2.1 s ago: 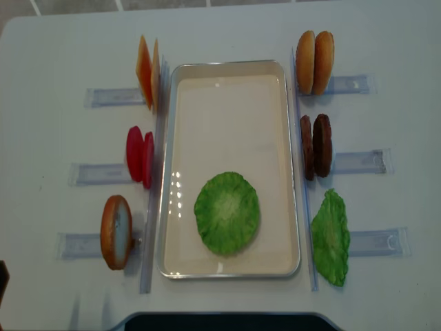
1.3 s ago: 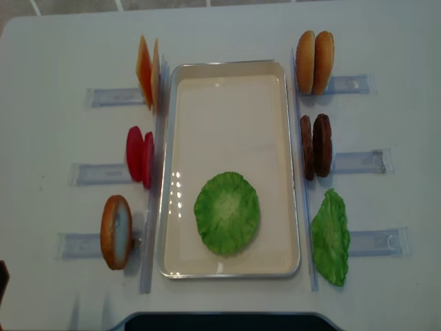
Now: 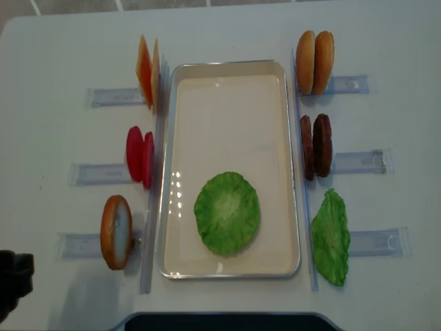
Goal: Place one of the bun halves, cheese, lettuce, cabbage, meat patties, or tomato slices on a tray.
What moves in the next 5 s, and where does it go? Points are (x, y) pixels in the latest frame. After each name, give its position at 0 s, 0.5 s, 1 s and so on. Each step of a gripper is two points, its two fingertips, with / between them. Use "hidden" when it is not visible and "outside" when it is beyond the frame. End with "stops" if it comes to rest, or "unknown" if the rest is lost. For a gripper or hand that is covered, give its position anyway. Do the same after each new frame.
red tomato slice: (148, 160) (148, 160) (148, 160) (148, 160) (148, 160) (148, 160) (148, 160) (148, 160) (151, 152) (153, 143) (156, 134)
black robot gripper: (7, 265)/(31, 270) (18, 216)/(46, 216) (30, 166)/(60, 162) (42, 142)/(74, 136) (72, 141)/(104, 135) (118, 144)/(149, 141) (133, 148)/(164, 148) (136, 156)/(166, 158) (142, 149)/(163, 150) (147, 141)/(161, 141) (153, 133)/(158, 132)

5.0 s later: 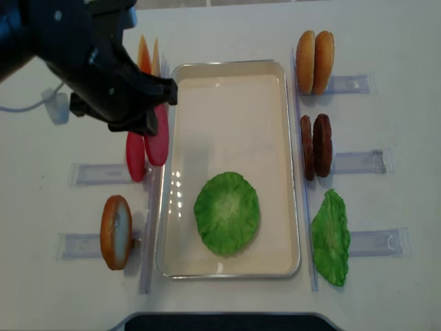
red tomato slice: (156, 134) (189, 177) (212, 198) (227, 204) (231, 205) (234, 205) (234, 207) (229, 207) (227, 208) stops
black robot gripper: (153, 132)/(158, 131) (185, 175)/(185, 173) (208, 197)/(205, 196) (222, 202)/(220, 202) (227, 203)/(224, 203) (230, 203)/(227, 203) (229, 205)/(226, 205) (233, 205)/(222, 206) (207, 188)/(195, 189) (167, 164)/(158, 166) (130, 151)/(124, 153)

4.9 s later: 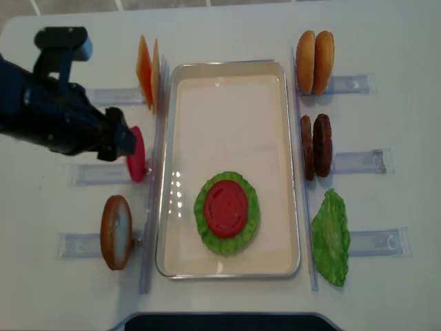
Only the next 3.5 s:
black robot gripper: (134, 143)/(128, 146) (110, 191)/(102, 192) (85, 239)/(76, 237) (68, 263)/(60, 262) (58, 261)/(51, 263) (48, 259)/(42, 263) (39, 259)/(36, 266) (31, 265)/(33, 272)

